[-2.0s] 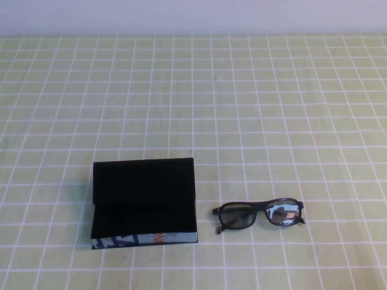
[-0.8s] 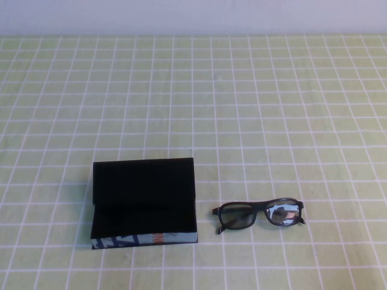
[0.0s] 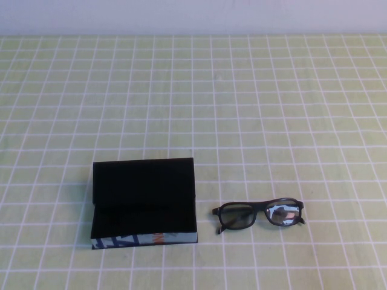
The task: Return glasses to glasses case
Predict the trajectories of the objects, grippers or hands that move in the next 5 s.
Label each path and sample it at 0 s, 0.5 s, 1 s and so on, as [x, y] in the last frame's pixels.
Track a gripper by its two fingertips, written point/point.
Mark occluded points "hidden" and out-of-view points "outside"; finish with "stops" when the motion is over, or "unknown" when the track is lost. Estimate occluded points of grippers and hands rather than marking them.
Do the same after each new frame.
black-framed glasses: [259, 214] [259, 214] [259, 214] [259, 214] [259, 214] [259, 214] [258, 213] [258, 208] [251, 194] [196, 188] [144, 204]
robot's left gripper: outside outside outside [3, 202]/[3, 202] [28, 189]/[28, 189] [29, 189]/[29, 189] [31, 198]/[31, 198] [31, 203]/[31, 203] [32, 204]/[32, 204] [32, 205]/[32, 205] [31, 208]/[31, 208]
robot's right gripper: outside outside outside outside [322, 170]/[322, 169] [274, 197]/[275, 172] [265, 211]/[267, 188] [262, 214]/[263, 196] [262, 208]/[262, 204] [189, 187]/[189, 182] [139, 214]/[139, 210]

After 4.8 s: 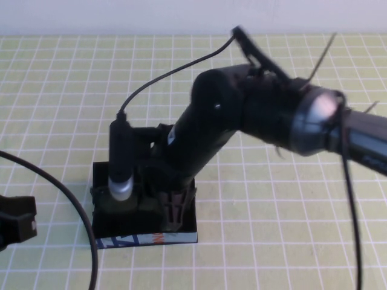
black-framed glasses: [143, 200] [144, 209] [145, 219] [145, 219] [145, 219] [145, 219] [146, 217] [147, 216] hidden hidden hidden
black glasses case: [145, 203] [145, 203] [145, 203] [145, 203] [145, 203] [145, 203] [146, 201] [146, 203] [143, 216] stops
robot's left gripper: [31, 206]/[31, 206] [31, 211]/[31, 211] [31, 215]/[31, 215] [59, 268]/[59, 268] [96, 265]/[96, 265] [129, 252]/[129, 252] [130, 247]/[130, 247] [131, 240]/[131, 240] [131, 240]/[131, 240] [120, 279]/[120, 279] [46, 176]/[46, 176]
robot's right gripper: [145, 204]/[145, 199] [141, 217]/[141, 212] [143, 214]/[143, 203] [133, 130]/[133, 129] [148, 116]/[148, 115] [148, 135]/[148, 135] [176, 140]/[176, 140] [163, 164]/[163, 164] [144, 192]/[144, 192] [143, 204]/[143, 204] [145, 202]/[145, 202]

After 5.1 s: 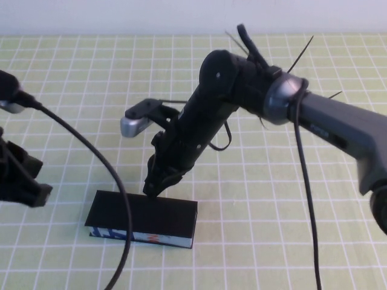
robot's left gripper: [34, 167]/[34, 167] outside outside outside outside outside [1, 240]/[1, 240] outside outside stops
robot's right gripper: [149, 193]/[149, 193] [197, 77]/[197, 77] [336, 28]/[336, 28] outside outside outside outside outside outside outside outside

